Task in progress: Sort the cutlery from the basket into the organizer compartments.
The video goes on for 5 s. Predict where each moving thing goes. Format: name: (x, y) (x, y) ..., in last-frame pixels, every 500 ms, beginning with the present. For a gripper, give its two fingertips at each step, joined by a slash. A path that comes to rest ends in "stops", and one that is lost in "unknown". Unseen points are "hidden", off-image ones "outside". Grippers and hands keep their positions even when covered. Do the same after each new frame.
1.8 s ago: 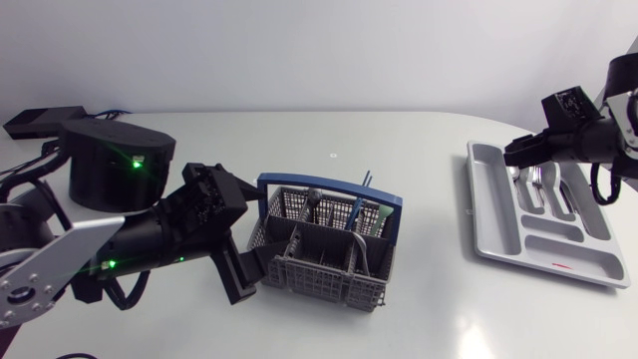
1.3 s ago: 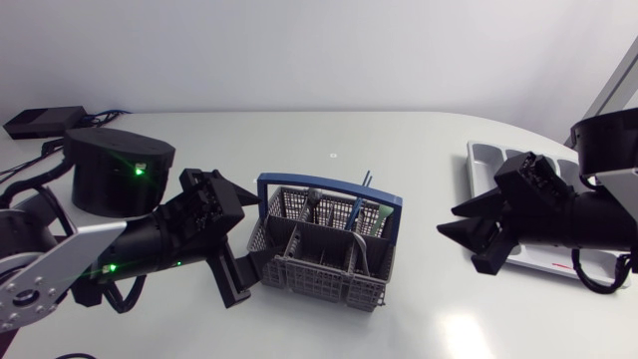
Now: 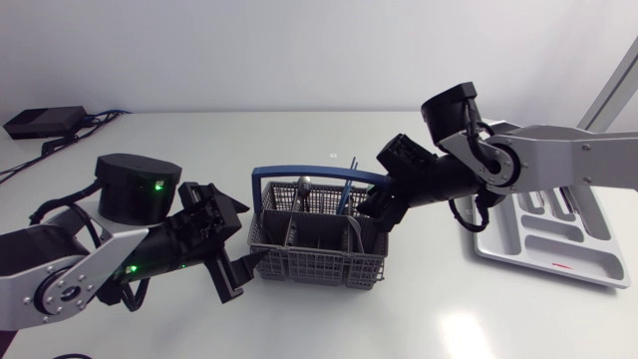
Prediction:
grey plastic spoon: (357, 238) (357, 238) (357, 238) (357, 238) (357, 238) (355, 235) (355, 222) (358, 207) (364, 197) (366, 192) (366, 188)
robot's left gripper: (248, 215)/(267, 260) (252, 219)/(270, 265) (256, 219)/(274, 267) (257, 218)/(275, 265) (256, 221)/(274, 268) (257, 220)/(275, 268) (284, 207)/(303, 259) (330, 207)/(344, 257) (342, 220)/(353, 270) (355, 215)/(365, 268) (357, 217)/(369, 269)
robot's right gripper: (357, 212)/(370, 196) (379, 232)/(398, 203) (360, 255)/(376, 225) (351, 242)/(364, 222) (350, 229)/(356, 220) (354, 219)/(355, 219) (352, 205)/(352, 205) (369, 170)/(369, 170) (374, 161)/(374, 161) (375, 161)/(375, 160) (377, 158)/(382, 151)

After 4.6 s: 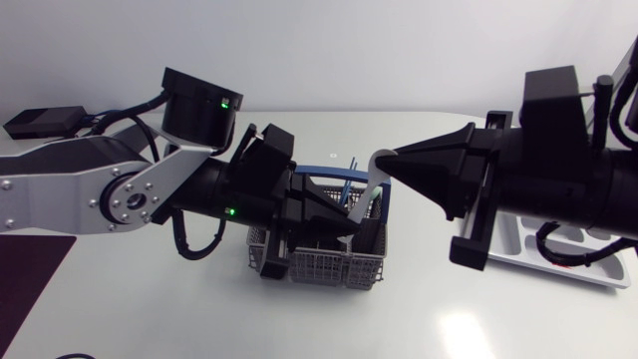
grey plastic spoon: (366, 192) (365, 179) (359, 139) (359, 118) (358, 119) (359, 123) (401, 136) (502, 173) (573, 222) (591, 248) (584, 254)
robot's left gripper: (356, 215)/(365, 268) (352, 215)/(366, 265) (339, 165)/(372, 212) (332, 143)/(371, 188) (329, 143)/(369, 185) (327, 139)/(368, 180) (301, 130)/(343, 168) (286, 143)/(321, 181) (280, 164)/(310, 205) (282, 171)/(311, 213) (282, 179)/(309, 222)
robot's right gripper: (375, 161)/(375, 161) (381, 155)/(395, 138) (367, 161)/(397, 133) (343, 129)/(373, 108) (344, 123)/(352, 118) (349, 120)/(349, 119) (393, 128)/(394, 128) (497, 171)/(497, 171) (569, 229)/(569, 228) (590, 252)/(590, 252) (577, 259)/(577, 258)

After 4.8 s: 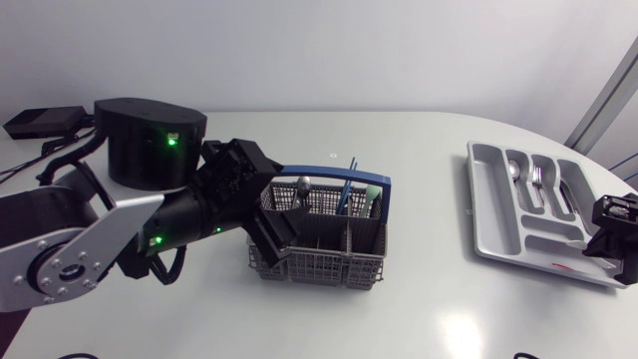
grey cutlery basket with blue handle: (319, 232) (319, 232) (319, 232) (319, 232) (319, 232) (319, 232) (319, 232) (322, 232) (338, 233) (347, 233) (347, 233)
grey plastic spoon: (589, 251) (577, 258) (564, 265) (564, 265) (564, 265) (564, 265) (564, 265) (564, 265) hidden hidden hidden
robot's left gripper: (283, 175)/(311, 218) (279, 180)/(306, 224) (258, 178)/(285, 224) (233, 213)/(256, 259) (229, 211)/(253, 247) (246, 207)/(271, 239) (224, 202)/(252, 230) (222, 222)/(247, 248) (249, 229)/(272, 259) (219, 216)/(243, 241) (213, 216)/(237, 239)
robot's right gripper: (583, 256)/(583, 256) (573, 268)/(574, 259) (565, 245)/(571, 219) (457, 210)/(467, 184) (417, 214)/(429, 189) (422, 225)/(435, 198) (401, 252)/(414, 213) (346, 267)/(362, 230) (346, 247)/(366, 215) (306, 252)/(336, 229) (263, 238)/(296, 216)

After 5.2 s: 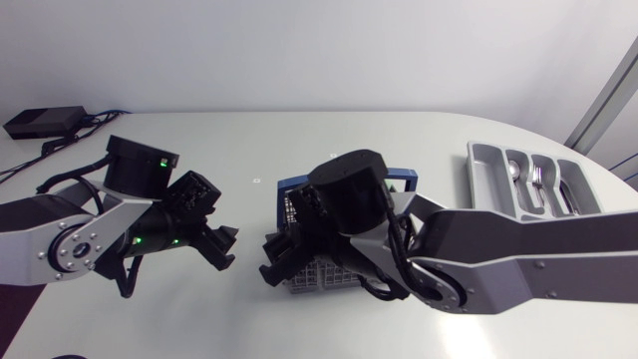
robot's left gripper: (214, 217)/(237, 240) (217, 213)/(243, 238) (230, 219)/(256, 251) (232, 222)/(257, 255) (232, 222)/(257, 256) (232, 222)/(257, 256) (233, 224)/(257, 258) stops
robot's right gripper: (266, 239)/(297, 218) (278, 242)/(300, 228) (285, 239)/(293, 234) (289, 240)/(293, 238) (291, 235)/(293, 234) (295, 241)/(297, 240) (296, 242)/(297, 242) (290, 245)/(296, 241) (281, 242)/(297, 230) (274, 234)/(289, 225) (276, 230)/(286, 224)

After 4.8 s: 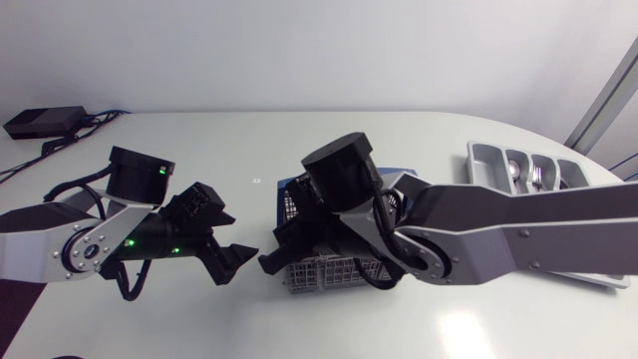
small metal spoon: hidden hidden hidden (295, 245) (298, 246) (363, 203) (476, 178) (550, 194) (561, 219) (571, 244) (569, 265)
robot's left gripper: (234, 227)/(258, 261) (234, 227)/(258, 261) (234, 229)/(258, 262) (234, 230)/(258, 264) (234, 230)/(258, 263) (235, 229)/(258, 263) (235, 230)/(258, 264) (233, 234)/(256, 268) (234, 239)/(256, 273) (234, 241)/(256, 276) (238, 238)/(260, 277)
robot's right gripper: (276, 233)/(288, 226) (280, 236)/(287, 232) (282, 234)/(282, 234) (289, 237)/(289, 237) (286, 232)/(286, 232) (343, 182)/(343, 182) (504, 166)/(504, 166) (559, 191)/(559, 191) (574, 223)/(574, 223) (573, 247)/(573, 247) (561, 247)/(581, 247)

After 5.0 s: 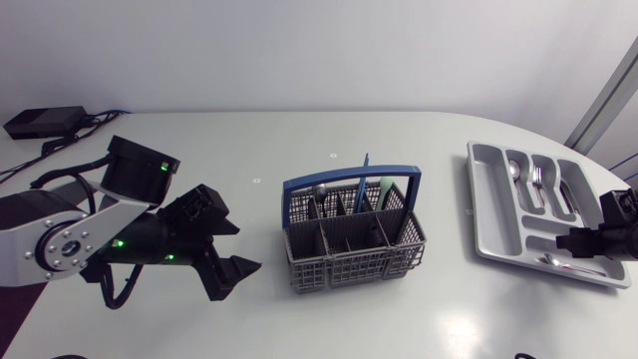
grey cutlery basket with blue handle: (352, 232) (352, 232) (352, 232) (343, 227) (339, 225) (343, 226) (340, 225) (328, 219) (319, 222) (317, 200) (310, 174)
robot's left gripper: (238, 238)/(260, 277) (253, 242)/(274, 286) (280, 263)/(296, 314) (290, 249)/(311, 293) (263, 238)/(287, 276) (270, 258)/(290, 302) (279, 271)/(298, 313) (248, 237)/(273, 264) (241, 203)/(266, 221) (257, 182)/(281, 197) (244, 189)/(245, 189)
robot's right gripper: (561, 247)/(581, 247) (500, 206)/(526, 201) (440, 185)/(465, 184) (410, 182)/(436, 180) (415, 184)/(442, 182) (407, 175)/(411, 175) (379, 184)/(379, 184) (385, 207)/(385, 207) (377, 238)/(377, 238) (359, 260)/(359, 260) (388, 233)/(388, 233)

